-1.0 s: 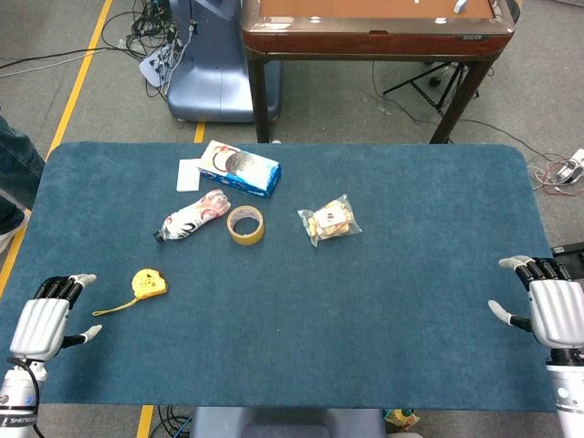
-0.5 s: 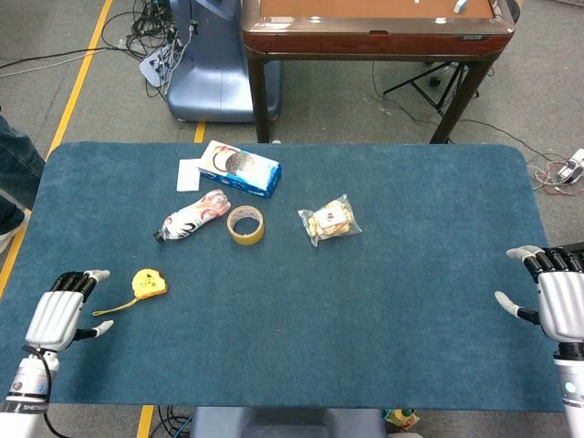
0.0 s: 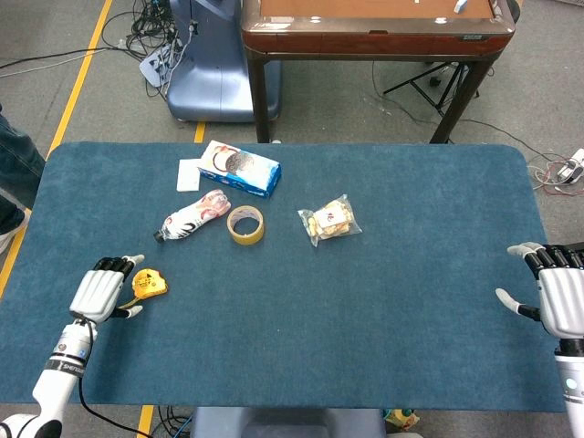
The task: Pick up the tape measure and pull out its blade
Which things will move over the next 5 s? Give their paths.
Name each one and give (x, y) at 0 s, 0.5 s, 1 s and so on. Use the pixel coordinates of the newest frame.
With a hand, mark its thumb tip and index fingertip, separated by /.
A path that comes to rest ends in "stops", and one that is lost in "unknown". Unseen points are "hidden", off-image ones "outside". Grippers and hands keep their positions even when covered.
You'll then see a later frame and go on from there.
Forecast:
yellow tape measure: (149, 284) (149, 284) (149, 284) (150, 283) (160, 276) (191, 266) (210, 255) (216, 253) (224, 253) stops
left robot hand: (141, 308)/(143, 257) (148, 301)/(149, 256) (150, 300)/(149, 262) (153, 298)/(150, 264) (164, 291)/(160, 259) (193, 284)/(192, 249) (214, 272)/(210, 237) (220, 269)/(215, 235) (228, 271)/(224, 235) stops
right robot hand: (496, 290)/(508, 249) (502, 294)/(514, 254) (504, 295)/(517, 256) (504, 296)/(517, 257) (479, 293)/(488, 250) (394, 279)/(393, 222) (311, 276)/(306, 215) (271, 265)/(266, 205) (253, 263)/(245, 204) (245, 262)/(237, 205) (244, 256)/(236, 203)

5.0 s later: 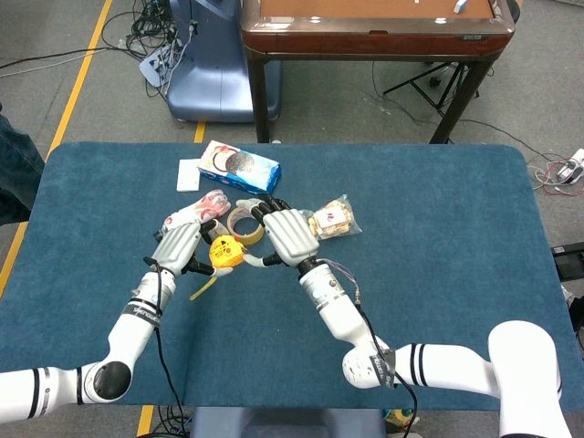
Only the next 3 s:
yellow tape measure: (227, 252) (225, 251) (224, 250) (222, 250) (213, 255) (195, 260) (181, 268)
left robot hand: (232, 269)/(228, 234) (231, 268)/(226, 233) (229, 267)/(224, 232) (226, 267)/(222, 233) (217, 272)/(213, 237) (199, 277)/(194, 244) (183, 285)/(179, 252)
right robot hand: (244, 256)/(236, 203) (245, 246)/(245, 221) (247, 239)/(251, 229) (253, 233)/(256, 229) (270, 228)/(272, 223) (309, 212)/(312, 205) (369, 198)/(371, 193)

